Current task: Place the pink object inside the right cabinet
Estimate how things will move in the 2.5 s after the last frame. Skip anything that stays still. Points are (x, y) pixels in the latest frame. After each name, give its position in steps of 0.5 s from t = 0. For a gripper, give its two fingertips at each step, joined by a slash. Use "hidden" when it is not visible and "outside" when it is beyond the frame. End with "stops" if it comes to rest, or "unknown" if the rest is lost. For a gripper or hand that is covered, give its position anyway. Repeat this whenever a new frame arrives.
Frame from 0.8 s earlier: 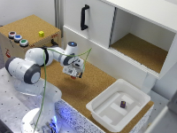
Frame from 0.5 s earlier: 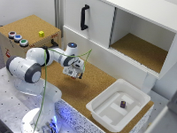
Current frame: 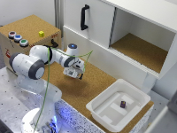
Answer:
pink object: (73, 77) hidden hidden (84, 65) (92, 63) (105, 63)
gripper: (78, 74)/(69, 71) (76, 74)/(72, 72) (78, 72)/(75, 71) (83, 67)/(80, 65) (94, 63)/(90, 62) (108, 62)/(105, 60)

